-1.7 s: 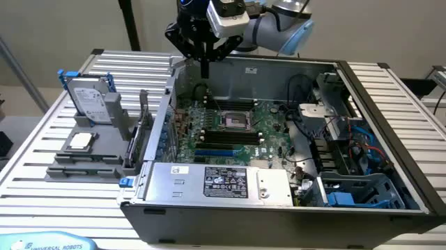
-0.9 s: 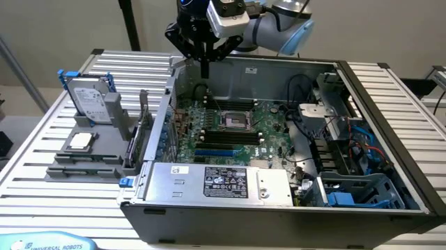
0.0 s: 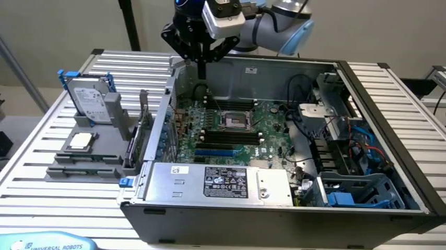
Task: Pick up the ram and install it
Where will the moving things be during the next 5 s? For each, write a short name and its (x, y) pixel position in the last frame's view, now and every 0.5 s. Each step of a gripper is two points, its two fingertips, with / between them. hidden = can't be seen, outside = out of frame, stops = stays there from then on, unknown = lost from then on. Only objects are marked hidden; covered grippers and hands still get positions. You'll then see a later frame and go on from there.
gripper: (204, 76)/(203, 76) (193, 79)/(192, 79) (180, 82)/(180, 82) (167, 84)/(167, 84) (154, 86)/(154, 86) (142, 88)/(141, 88) (129, 91)/(128, 91) (116, 94)/(116, 94) (104, 97)/(103, 97) (92, 101)/(91, 101) (80, 104)/(79, 104)

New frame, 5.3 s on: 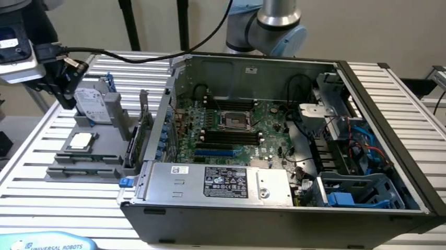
gripper: (72, 106)/(72, 106) (61, 108)/(60, 108) (56, 109)/(56, 109) (56, 109)/(55, 109) (56, 109)/(55, 109) (56, 109)/(55, 109) (57, 110)/(56, 110) (57, 111)/(56, 111) (57, 112)/(57, 112) stops

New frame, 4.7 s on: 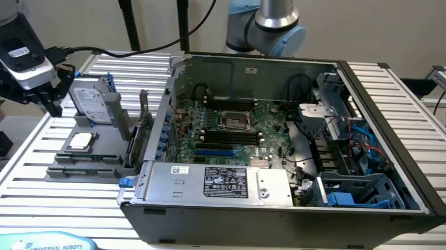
gripper: (58, 113)/(57, 114) (58, 115)/(58, 115) (58, 116)/(58, 116) (59, 118)/(58, 118) (59, 119)/(59, 119) (59, 121)/(59, 121) (60, 122)/(59, 122) (60, 124)/(60, 124) (61, 125)/(60, 126) (61, 127)/(61, 128) (62, 130)/(62, 130)

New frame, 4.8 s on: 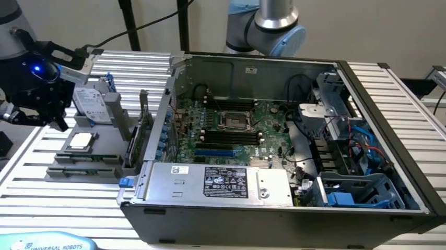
gripper: (62, 129)/(61, 129) (63, 131)/(62, 131) (64, 134)/(64, 134) (66, 137)/(65, 137) (69, 140)/(69, 140) (72, 145)/(72, 145) (72, 151)/(72, 151) (72, 155)/(72, 155) (74, 158)/(74, 158) (77, 159)/(77, 159) (77, 160)/(77, 160)

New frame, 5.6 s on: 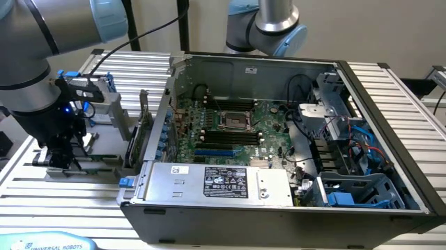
gripper: (81, 159)/(76, 168) (83, 159)/(77, 173) (84, 162)/(78, 175) (86, 165)/(80, 178) (87, 165)/(81, 178) (87, 165)/(81, 178) (86, 165)/(81, 178) (85, 168)/(82, 175) stops

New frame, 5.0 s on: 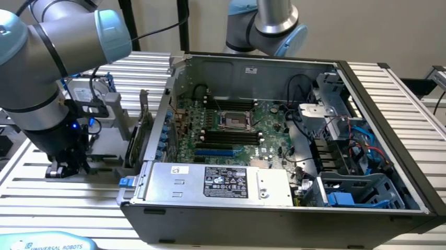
green RAM stick: (84, 172) (83, 171) (82, 170) (82, 169) (81, 167) (76, 161) (74, 155) (72, 149) (75, 143) (78, 134) (84, 126)
gripper: (84, 172)/(84, 173) (84, 171)/(84, 173) (85, 171)/(84, 173) (84, 171)/(84, 173) (82, 168)/(81, 169) (78, 162)/(77, 163) (75, 155)/(74, 157) (74, 148)/(73, 150) (75, 141)/(75, 143) (80, 133)/(79, 135) (85, 125)/(84, 126)

